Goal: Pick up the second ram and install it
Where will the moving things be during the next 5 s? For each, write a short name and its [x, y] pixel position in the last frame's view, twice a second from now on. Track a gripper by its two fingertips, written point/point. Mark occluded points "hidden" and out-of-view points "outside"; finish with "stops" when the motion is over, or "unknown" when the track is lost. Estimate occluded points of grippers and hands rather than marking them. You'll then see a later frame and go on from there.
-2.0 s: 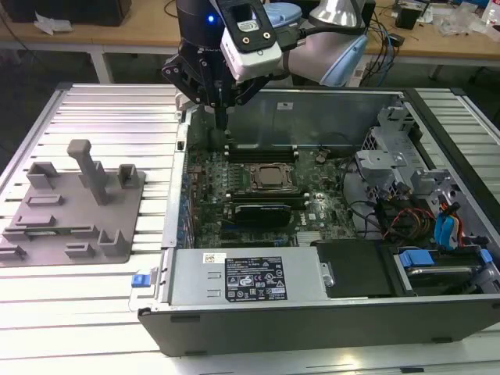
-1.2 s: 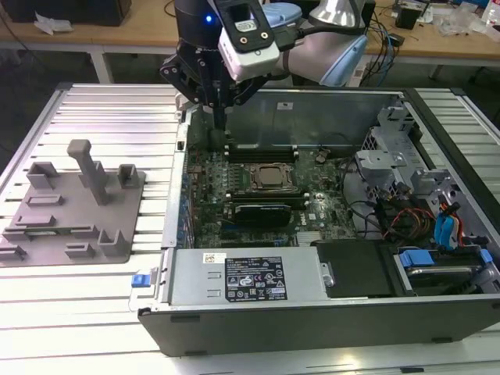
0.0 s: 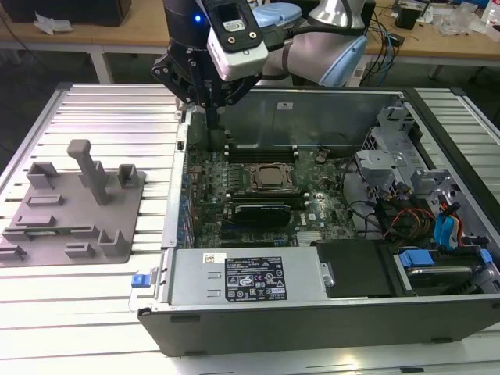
gripper: [206, 144]/[206, 144] [199, 144]/[199, 144] [190, 144]/[190, 144] [182, 144]/[182, 144] [170, 144]/[170, 144] [162, 144]/[162, 144] [152, 144]/[152, 144] [143, 144]/[143, 144] [133, 144]/[133, 144] [125, 144]/[125, 144] [113, 145]/[113, 145]

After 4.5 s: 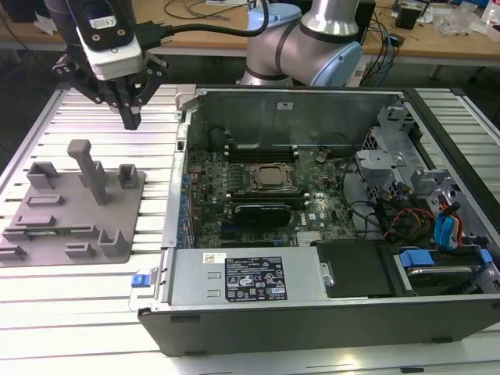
gripper: [125, 144]/[125, 144] [113, 145]/[113, 145] [96, 148]/[96, 148] [81, 151]/[81, 151] [66, 153]/[66, 153] [53, 154]/[53, 154] [42, 156]/[42, 156] [30, 157]/[30, 157] [16, 159]/[16, 159] [11, 166]/[11, 166] [12, 177]/[12, 177]

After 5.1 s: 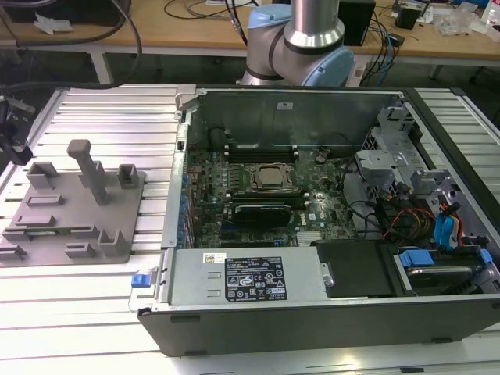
gripper: [11, 178]/[11, 178] [11, 186]/[11, 186] [9, 188]/[9, 188] [9, 188]/[9, 188] [9, 188]/[9, 188] [9, 188]/[9, 188] [8, 187]/[8, 187] [7, 187]/[7, 187] stops

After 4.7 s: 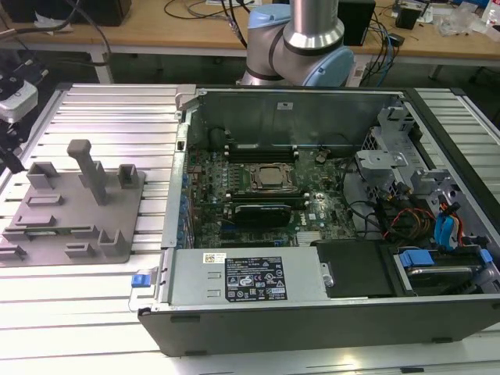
gripper: [4, 187]/[4, 187] [3, 187]/[3, 187] [2, 188]/[2, 188] [1, 189]/[1, 189] [0, 190]/[0, 190] outside outside [1, 193]/[1, 193] [3, 196]/[3, 196] [5, 198]/[5, 198] [6, 199]/[6, 199]

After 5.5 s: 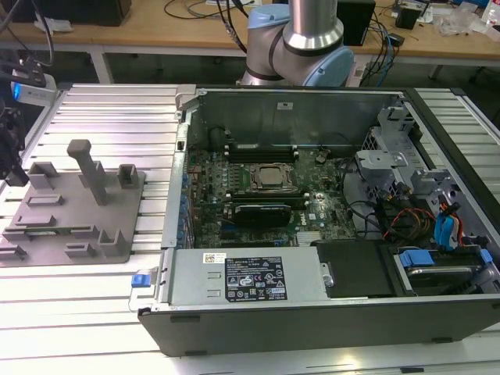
gripper: [7, 200]/[7, 200] [8, 202]/[8, 202] [9, 203]/[9, 203] [10, 205]/[10, 205] [12, 208]/[12, 208] [13, 214]/[13, 214] [13, 214]/[13, 214] [15, 209]/[10, 219] [17, 209]/[11, 222] [20, 212]/[13, 226] [22, 215]/[16, 228]

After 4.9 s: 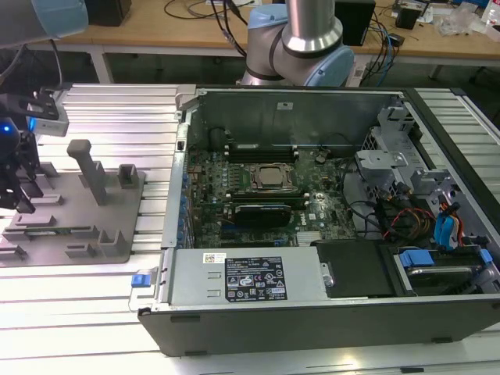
gripper: [22, 214]/[15, 228] [23, 218]/[17, 232] [24, 223]/[18, 237] [25, 225]/[19, 239] [26, 226]/[19, 240] [26, 227]/[20, 241] [27, 231]/[21, 245] [29, 234]/[23, 248] [30, 238]/[25, 252] [31, 241]/[27, 254] [30, 243]/[28, 252]

